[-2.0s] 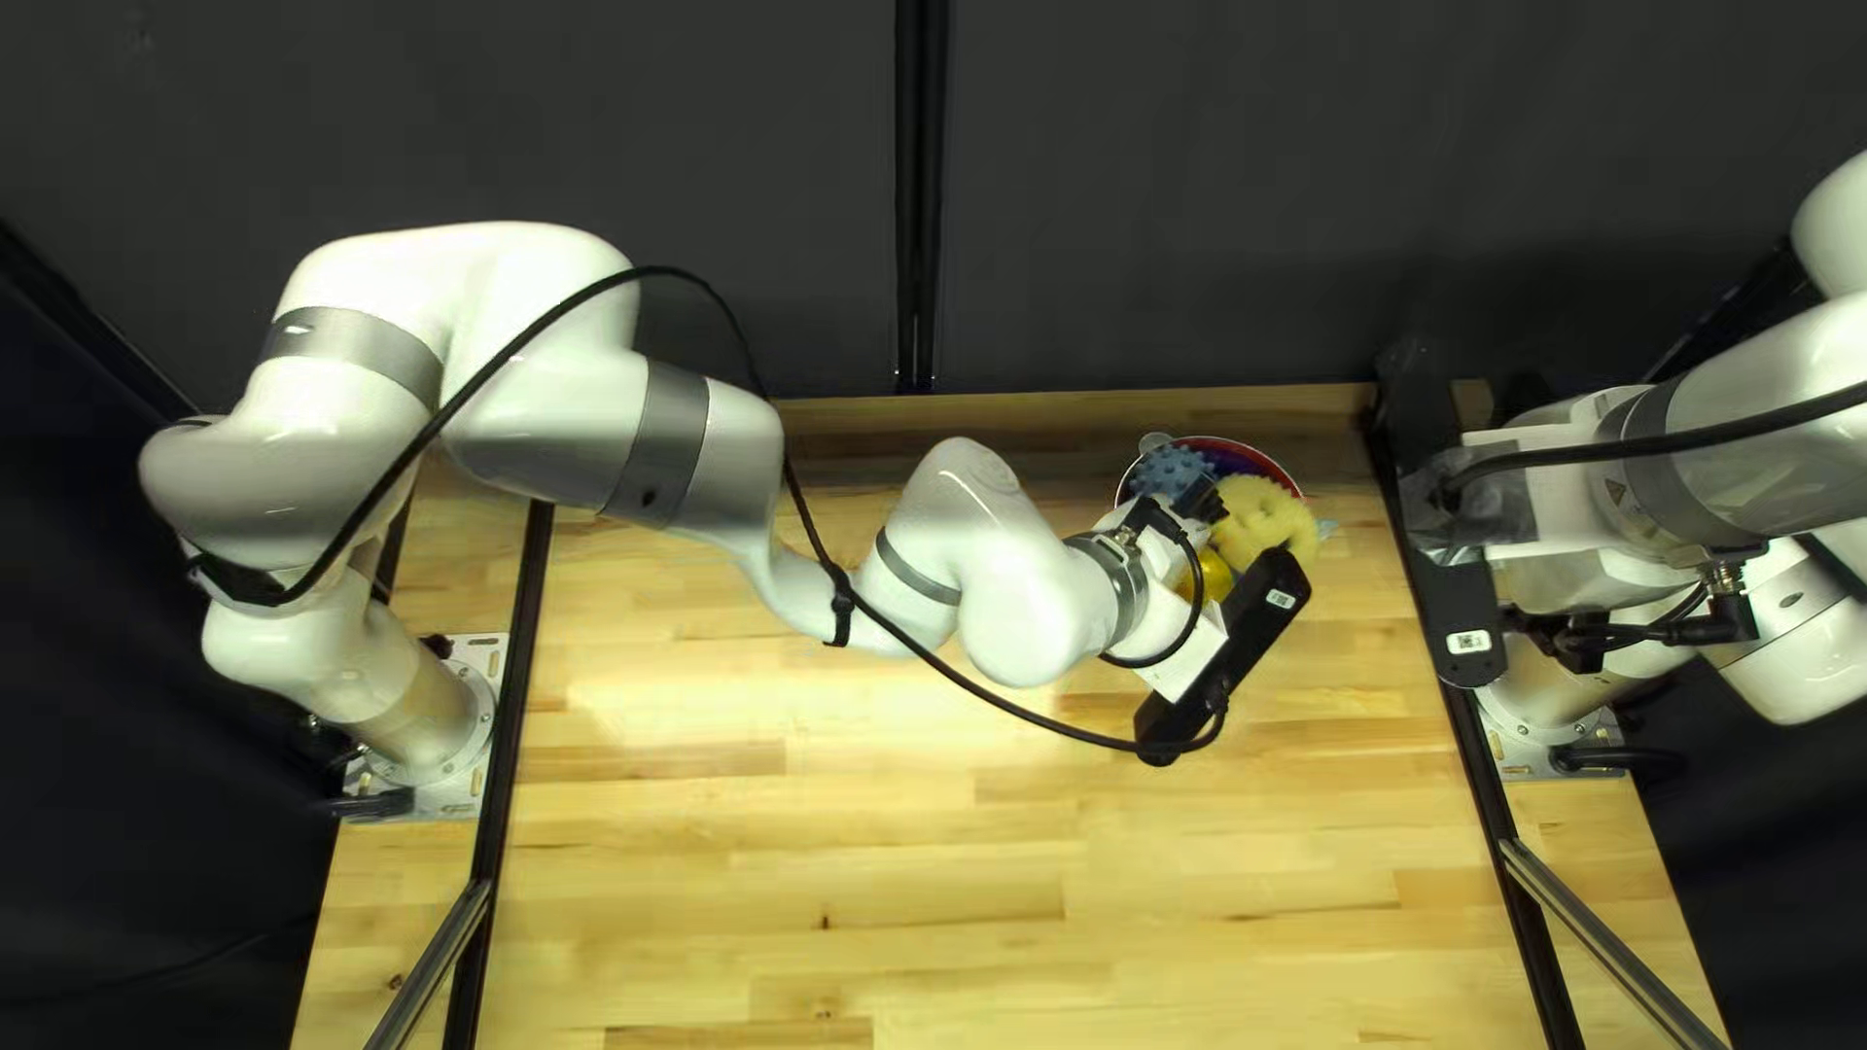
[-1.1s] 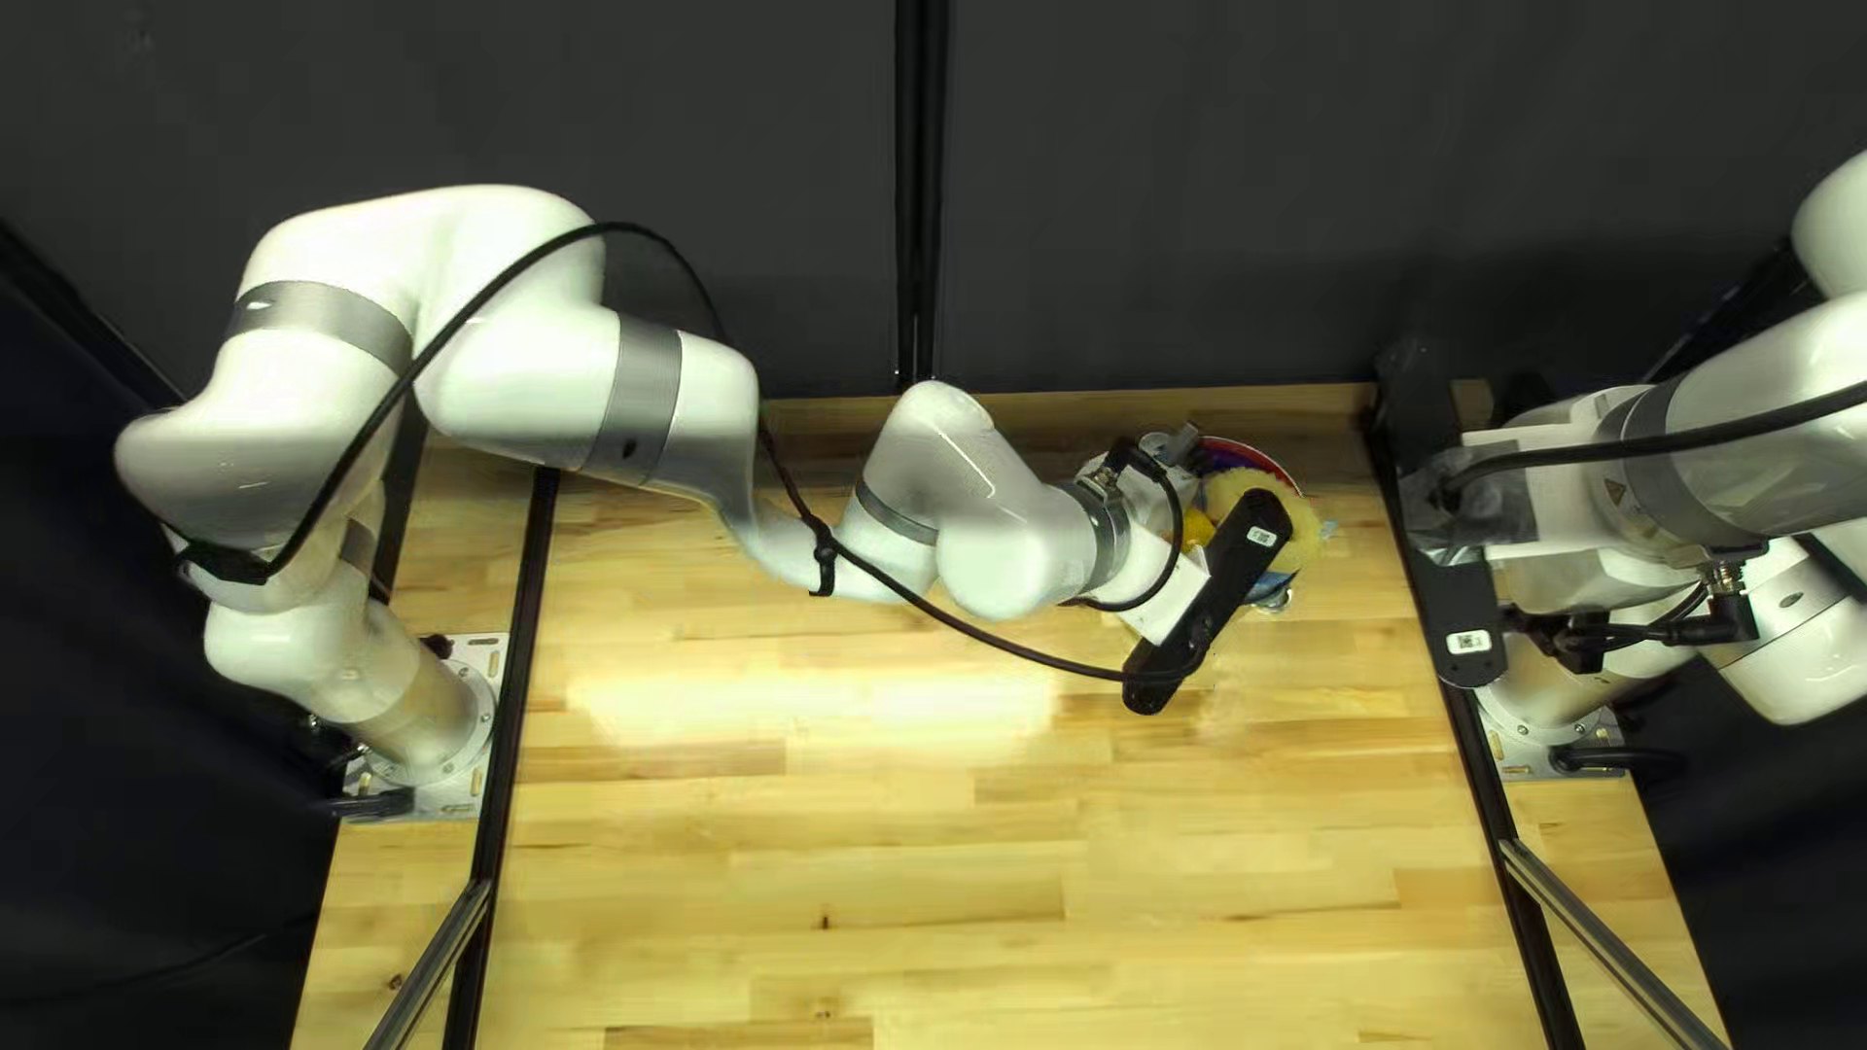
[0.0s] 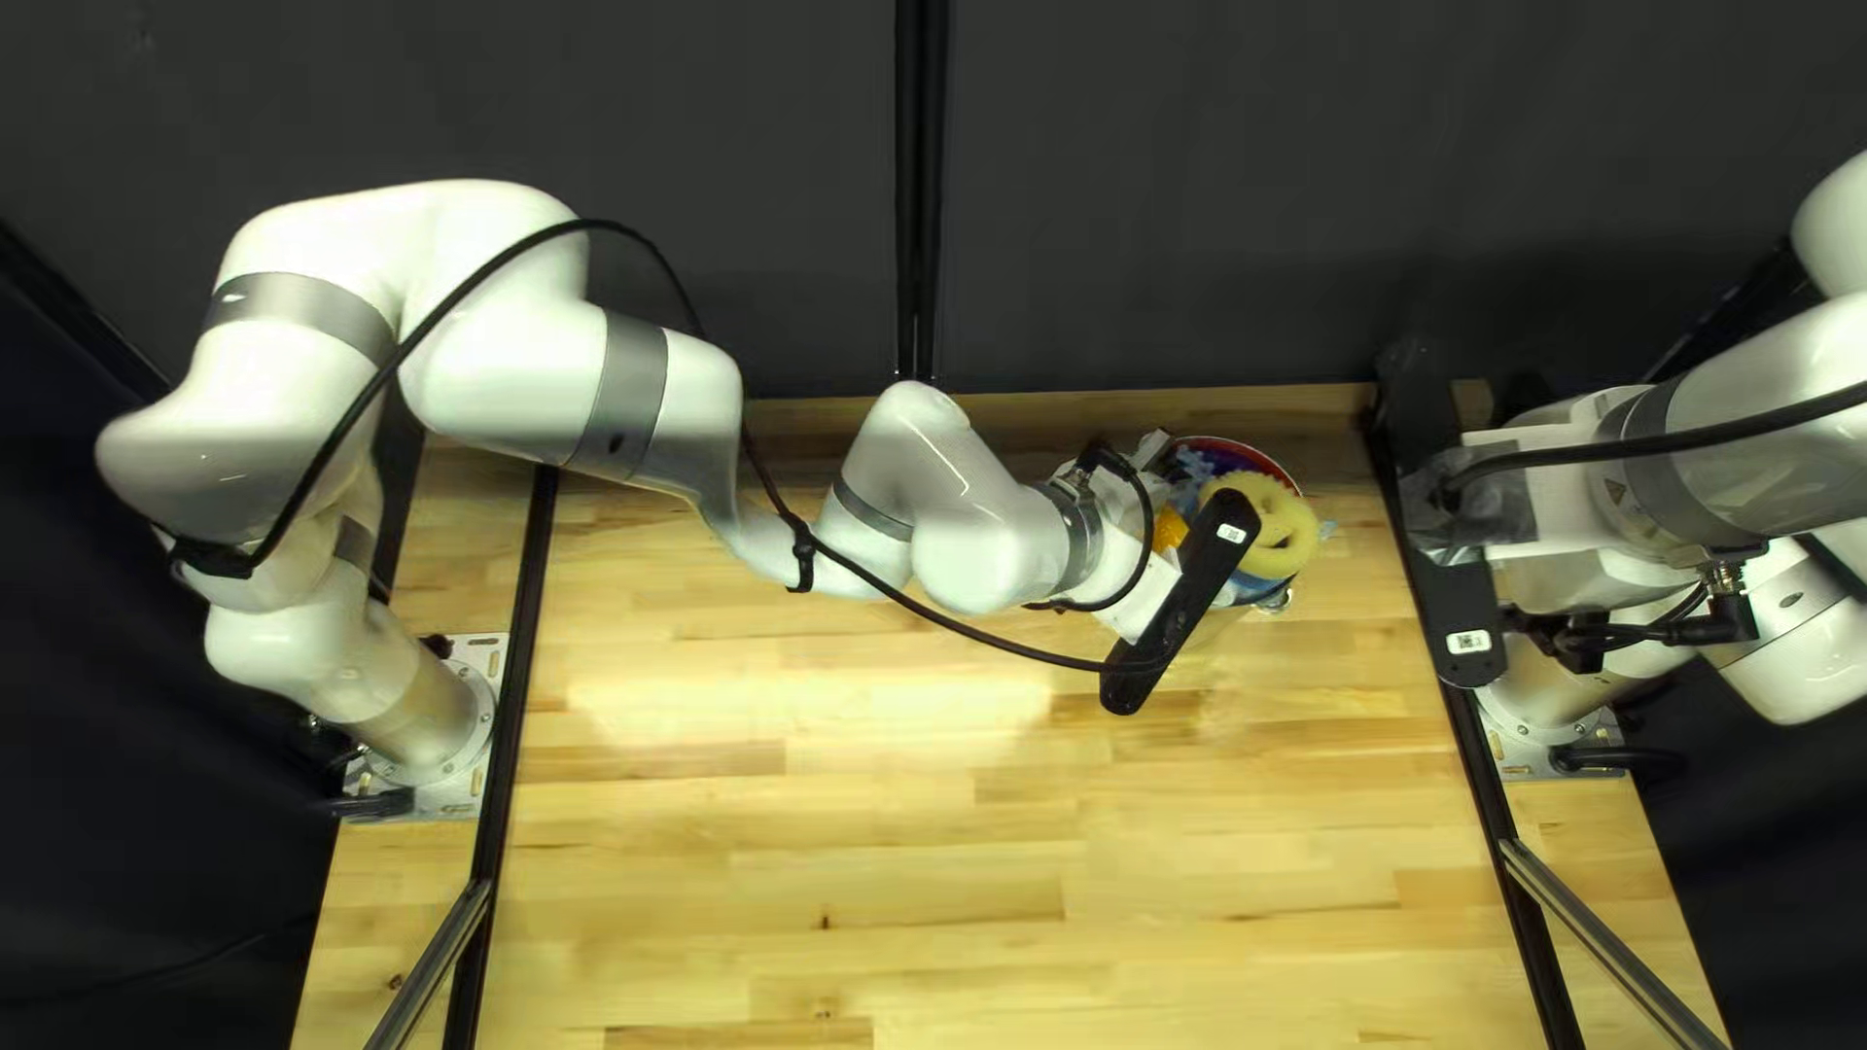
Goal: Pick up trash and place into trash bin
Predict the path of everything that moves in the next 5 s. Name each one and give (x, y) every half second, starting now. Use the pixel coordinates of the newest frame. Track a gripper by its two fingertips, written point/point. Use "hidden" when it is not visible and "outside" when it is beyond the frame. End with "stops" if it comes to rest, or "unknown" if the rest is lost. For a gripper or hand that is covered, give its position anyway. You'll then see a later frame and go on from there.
left gripper: (1193, 470)/(1129, 598) (1184, 469)/(1120, 598) (1174, 458)/(1110, 593) (1151, 459)/(1090, 605) (1080, 497)/(1030, 664) (943, 541)/(909, 723) (751, 545)/(742, 737) (725, 547)/(715, 739) stops
right gripper: (1499, 615)/(1467, 435) (1499, 615)/(1467, 435) (1499, 615)/(1467, 435) (1499, 615)/(1467, 435) (1499, 615)/(1467, 435) (1499, 615)/(1467, 435) (1496, 614)/(1466, 433) (1478, 614)/(1452, 433) (1461, 615)/(1438, 435) stops

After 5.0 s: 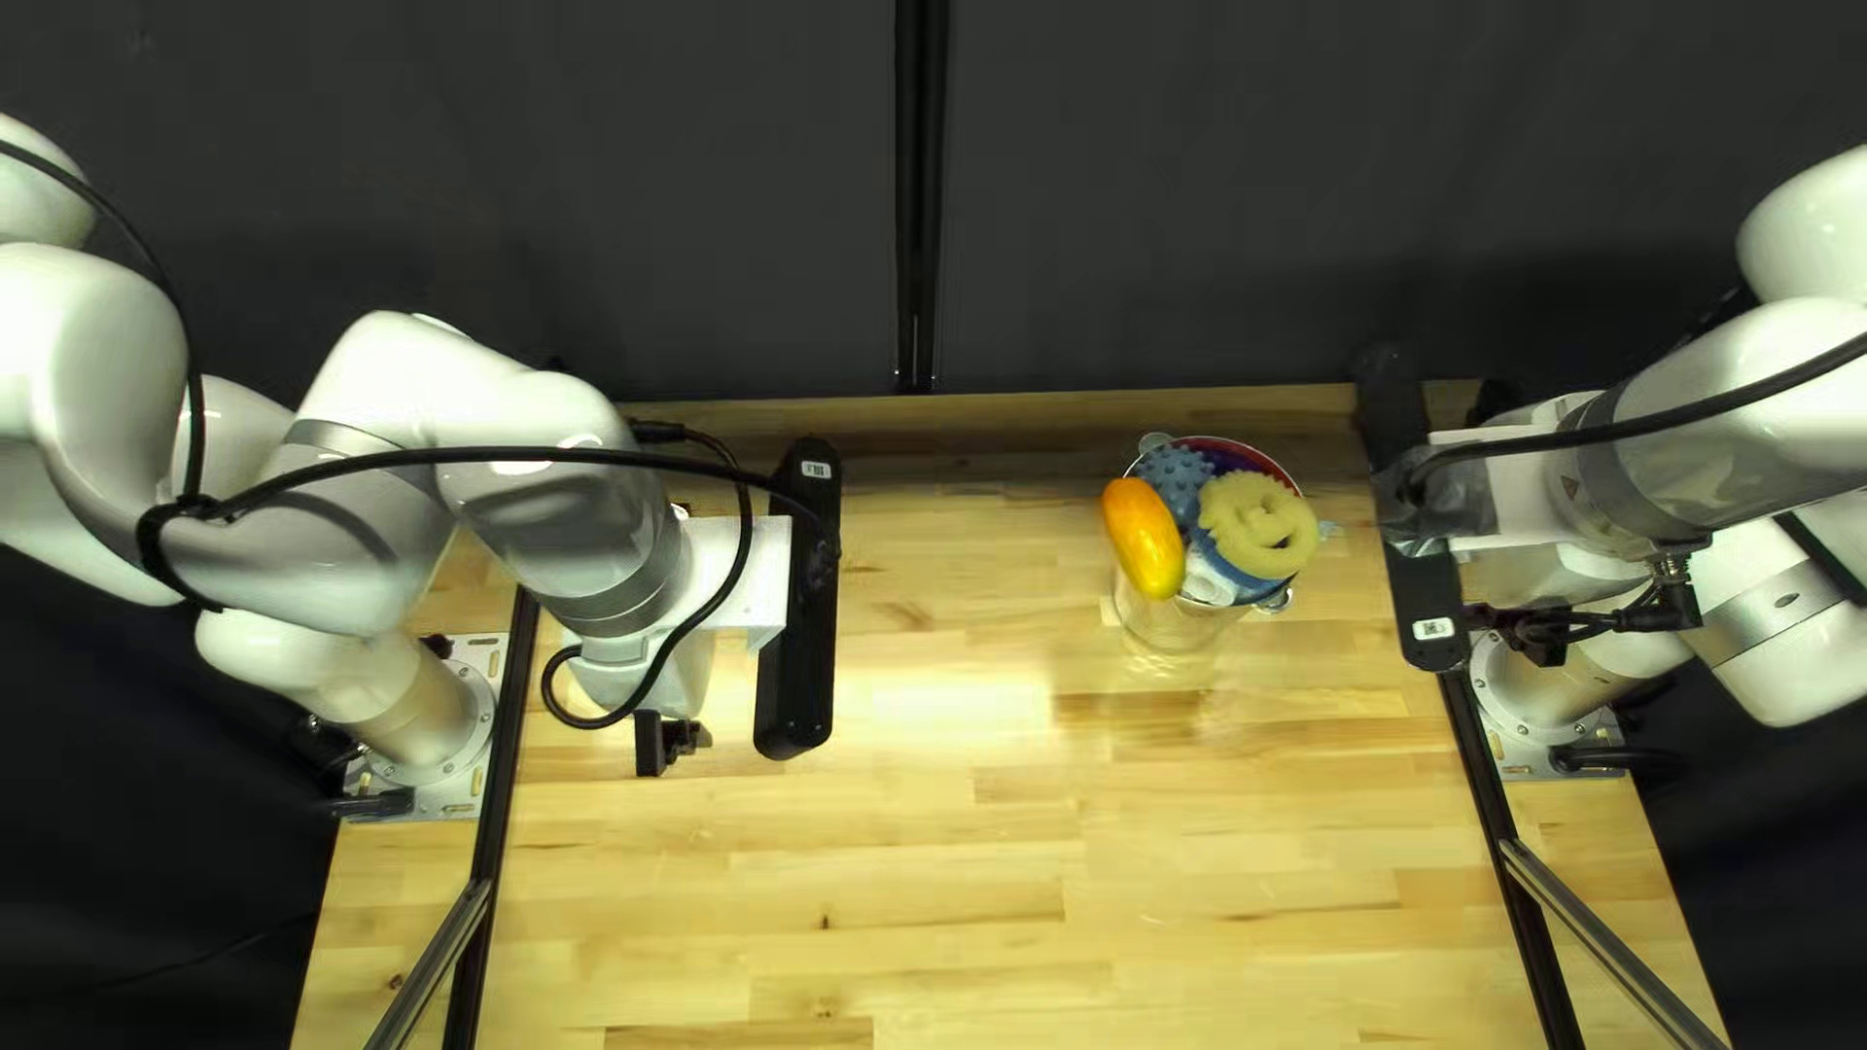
right gripper: (1461, 615)/(1438, 435) (1446, 609)/(1427, 431) (1430, 603)/(1416, 427) stops

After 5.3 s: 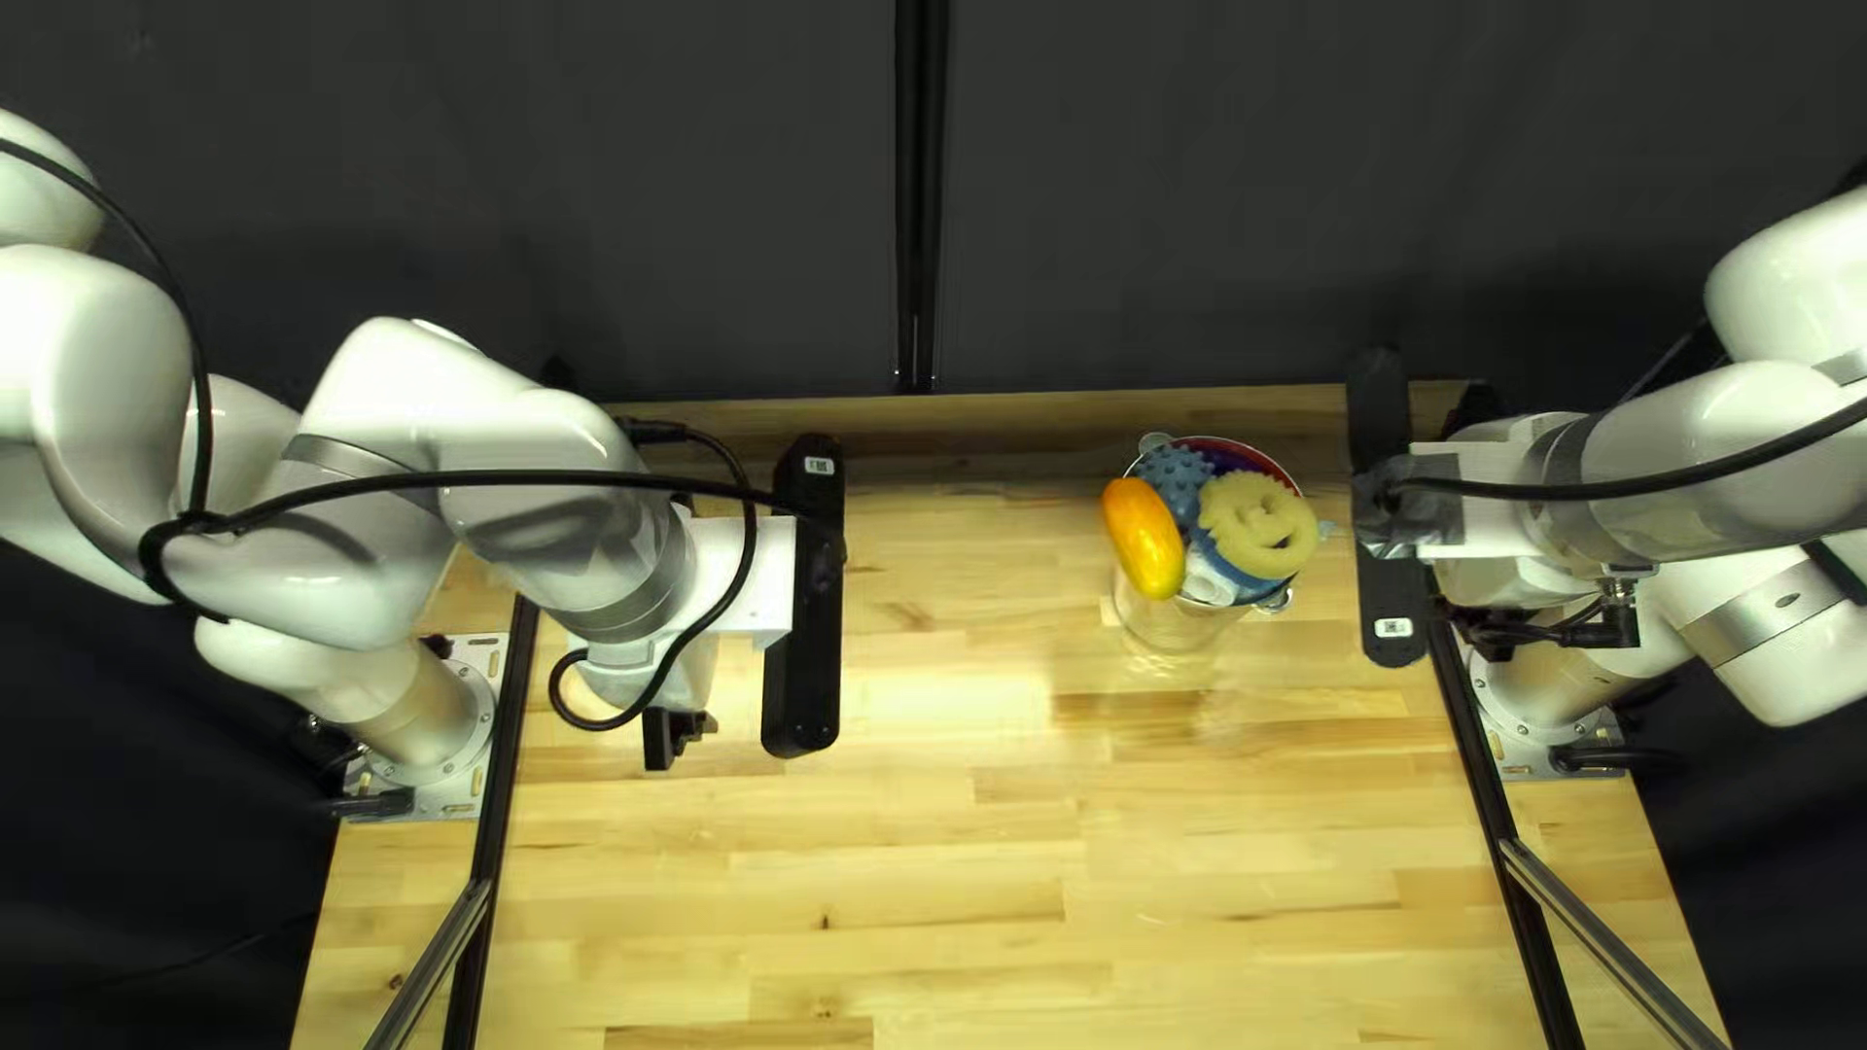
right gripper: (1427, 615)/(1415, 438) (1427, 615)/(1415, 438) (1427, 615)/(1415, 438) (1427, 615)/(1415, 438) (1427, 615)/(1415, 438) (1427, 615)/(1415, 438) (1427, 615)/(1415, 438) (1427, 615)/(1415, 438) (1411, 619)/(1400, 444) (1392, 623)/(1383, 452) (1380, 627)/(1371, 461)

